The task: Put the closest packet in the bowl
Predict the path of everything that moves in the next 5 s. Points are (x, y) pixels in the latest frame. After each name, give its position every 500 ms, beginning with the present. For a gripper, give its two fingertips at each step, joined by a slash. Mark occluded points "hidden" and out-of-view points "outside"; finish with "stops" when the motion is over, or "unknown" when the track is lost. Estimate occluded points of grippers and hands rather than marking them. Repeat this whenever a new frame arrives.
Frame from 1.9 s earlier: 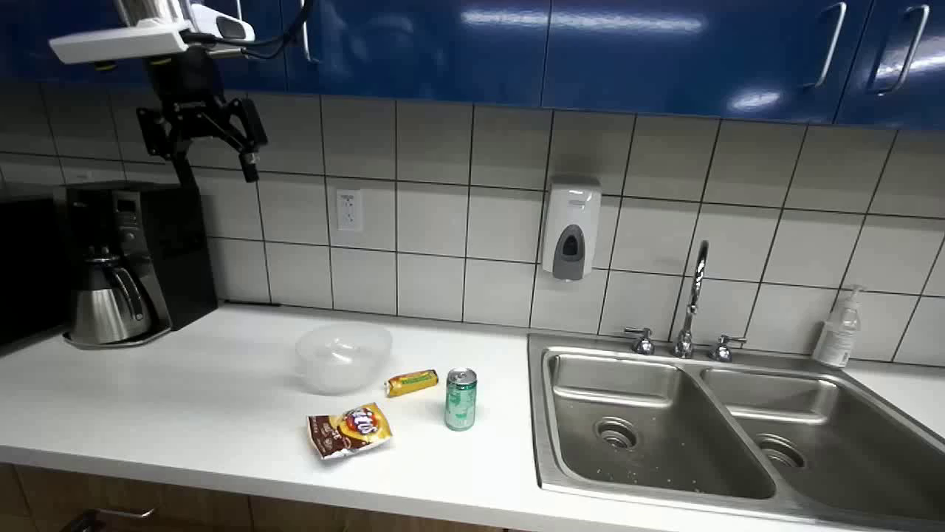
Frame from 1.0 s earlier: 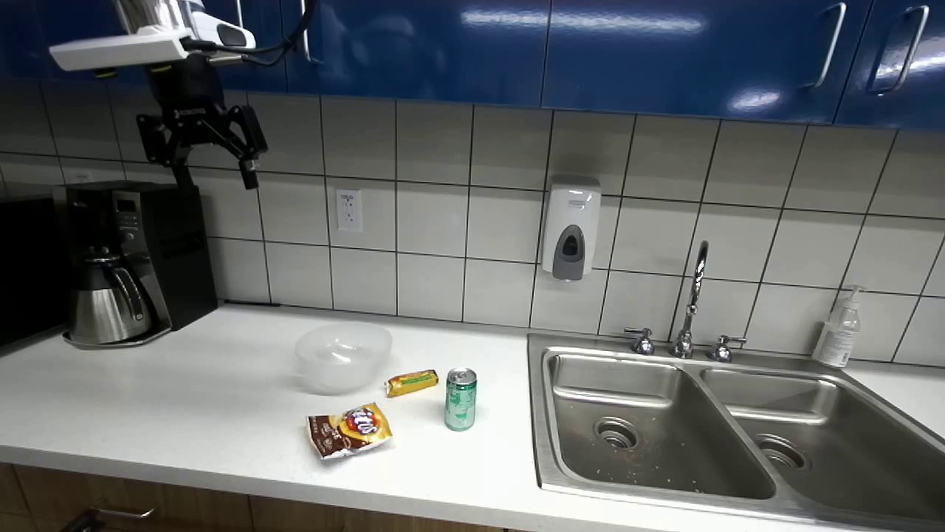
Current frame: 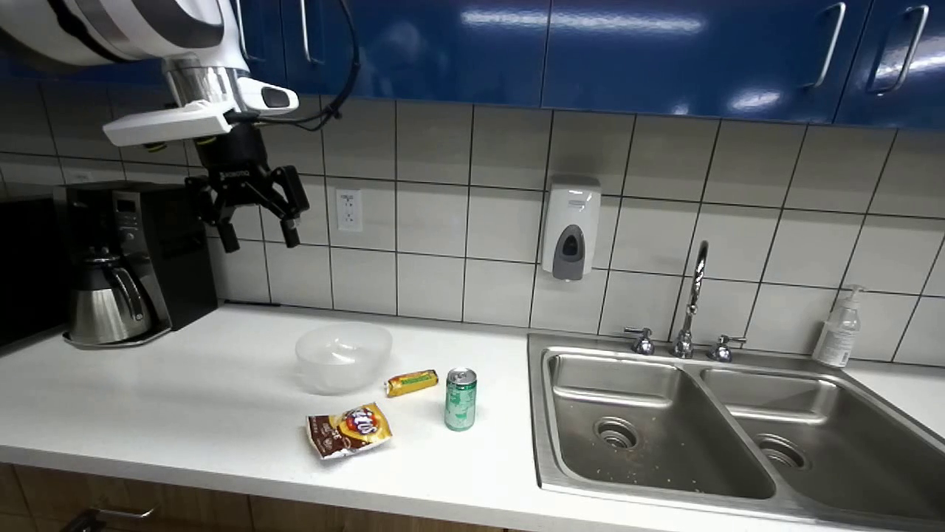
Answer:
gripper: (294, 245)/(236, 250) (319, 270)/(265, 275) (322, 302)/(274, 302) (327, 334)/(284, 329) (337, 363)/(296, 356) (346, 390)/(308, 381) (346, 411)/(311, 401) (346, 423)/(314, 413) (352, 435)/(321, 424) (356, 431)/(326, 421) (352, 437)/(334, 432)

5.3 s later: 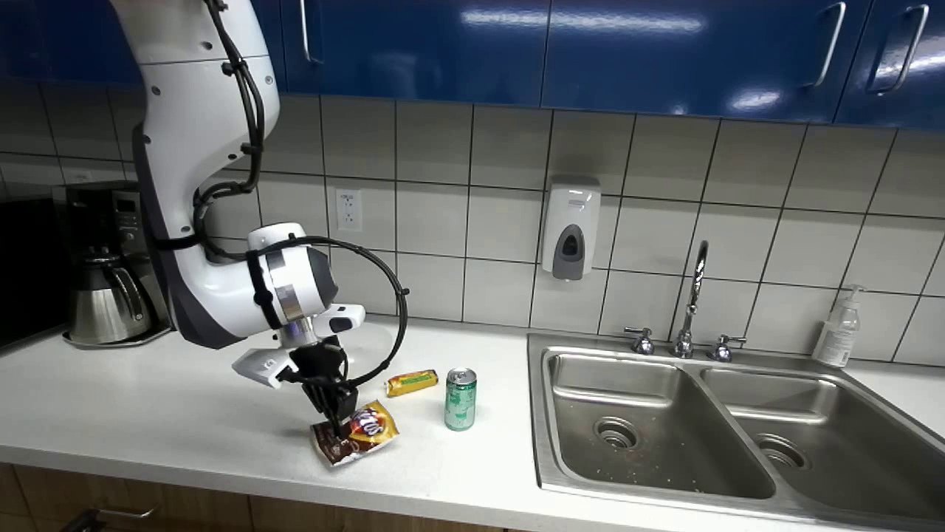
brown and yellow Fritos packet: (354, 433) (358, 412) (362, 392) (365, 367) (355, 344) (347, 337) (345, 339) (345, 344) (344, 350) (340, 357) (338, 361)
gripper: (346, 436)/(341, 435) (345, 435)/(344, 435) (349, 415)/(349, 415) (355, 368)/(354, 368) (345, 344)/(345, 344) (336, 336)/(335, 336) (338, 339)/(337, 339) (339, 342)/(339, 342) (344, 346)/(335, 344) (352, 338)/(327, 332) (341, 333)/(310, 326)

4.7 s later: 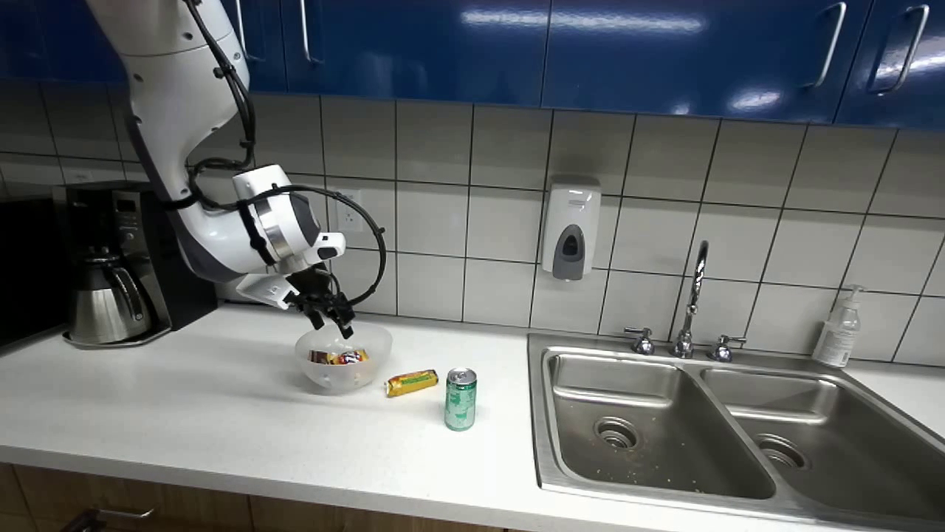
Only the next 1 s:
gripper: (349, 335)/(320, 329) (335, 325)/(302, 318) (319, 310)/(282, 301)

